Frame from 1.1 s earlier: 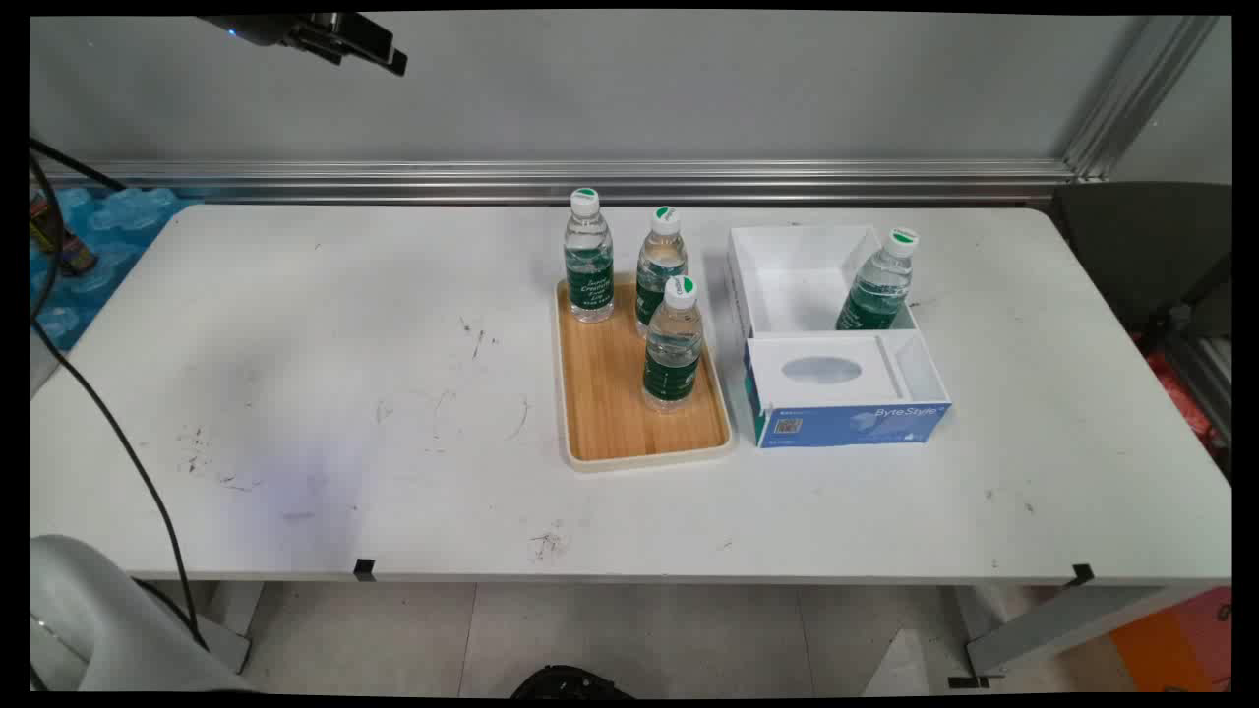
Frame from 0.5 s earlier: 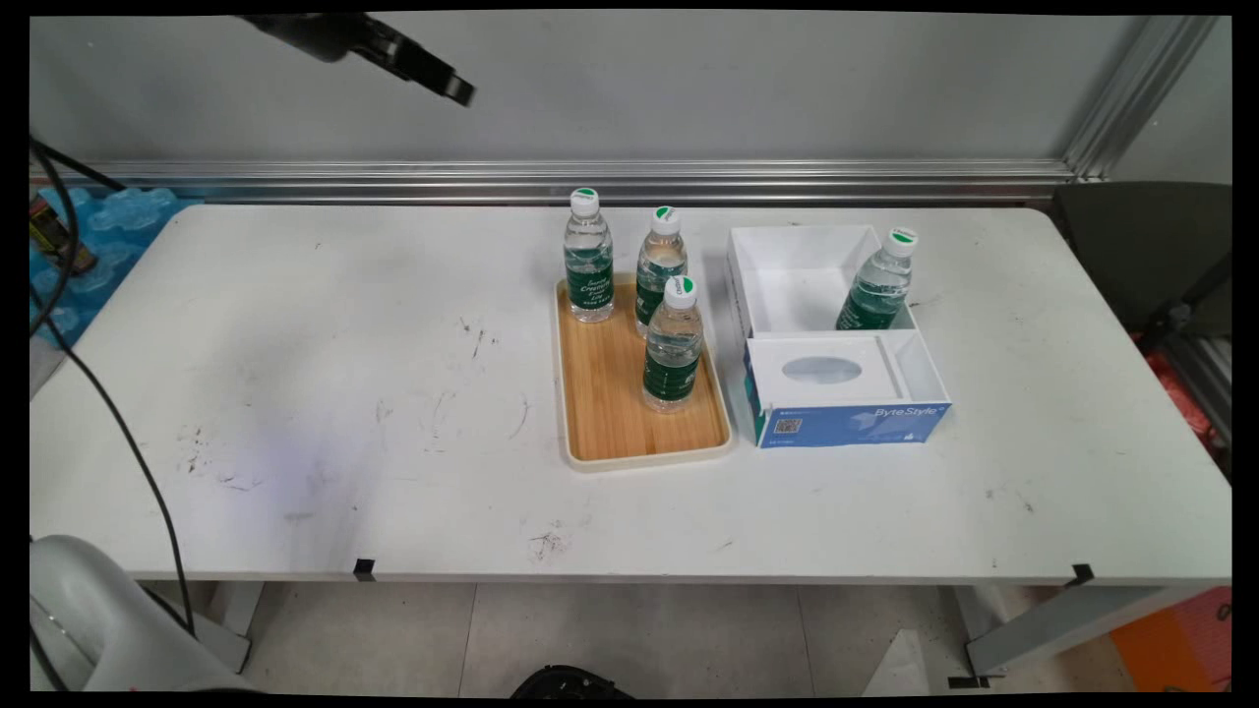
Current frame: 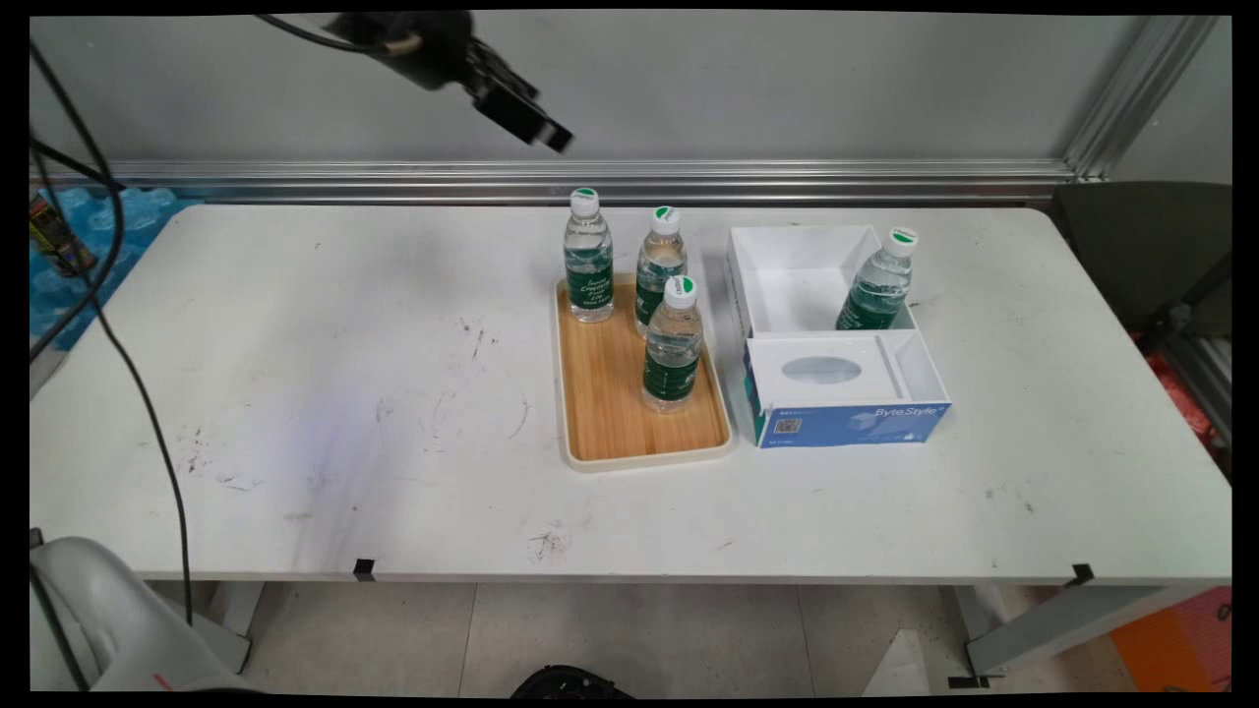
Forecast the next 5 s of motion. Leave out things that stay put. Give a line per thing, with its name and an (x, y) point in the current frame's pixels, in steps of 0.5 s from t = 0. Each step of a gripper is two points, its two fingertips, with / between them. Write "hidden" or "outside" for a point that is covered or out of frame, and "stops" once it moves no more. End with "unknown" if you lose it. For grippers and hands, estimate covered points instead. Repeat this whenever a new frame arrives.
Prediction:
water bottle with green label: (875, 295) (875, 295) (875, 295) (875, 295) (877, 294) (879, 292) (879, 288) (878, 269) (877, 220) (876, 155) (830, 106)
black robot gripper: (567, 142)/(537, 94) (655, 214)/(640, 159) (739, 259)/(729, 202) (810, 283)/(802, 226) (857, 296)/(850, 242) (884, 307)/(874, 254) (898, 308)/(885, 265) (899, 288)/(886, 250) (899, 241)/(886, 201) (902, 176)/(888, 136) (858, 124)/(845, 84)

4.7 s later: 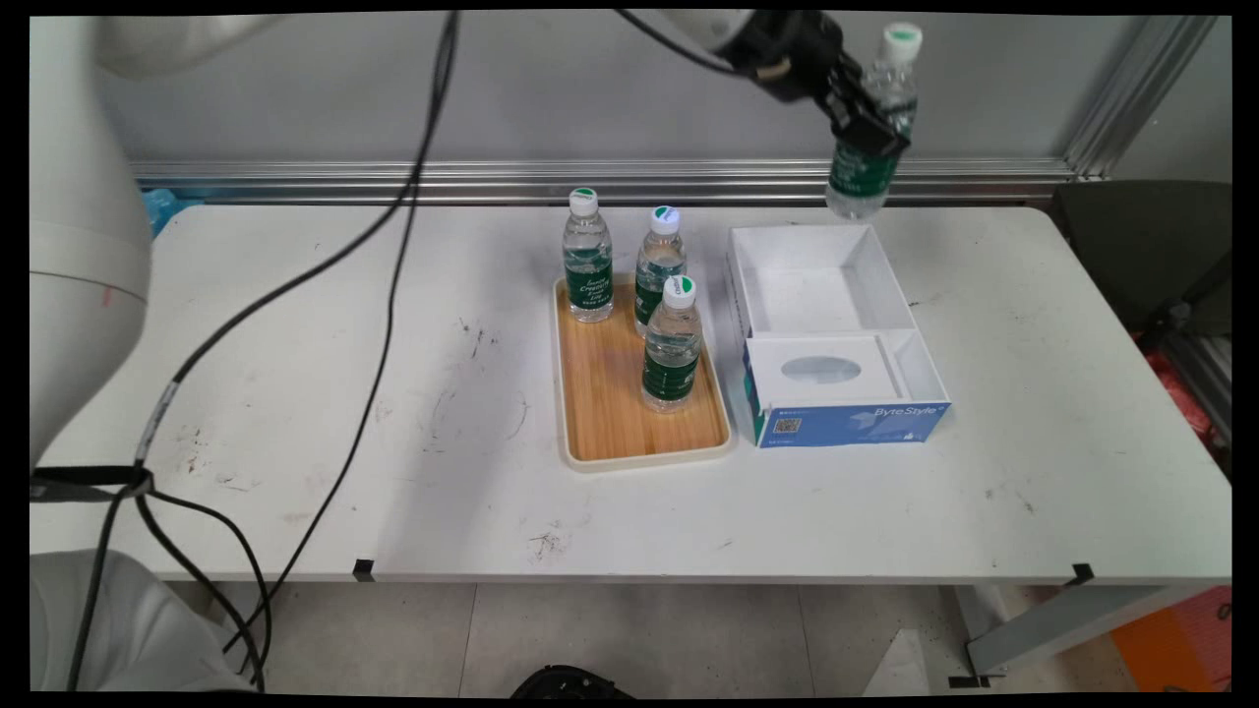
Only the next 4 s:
water bottle with green label: (875, 124) (790, 90) (665, 110) (583, 171) (557, 228) (574, 278) (597, 318) (606, 340) (606, 343)
black robot gripper: (903, 146)/(889, 106) (819, 105)/(807, 65) (686, 130)/(683, 87) (602, 195)/(604, 149) (575, 253)/(579, 206) (587, 303)/(593, 257) (603, 341)/(613, 296) (611, 365)/(621, 318) (598, 376)/(615, 311)

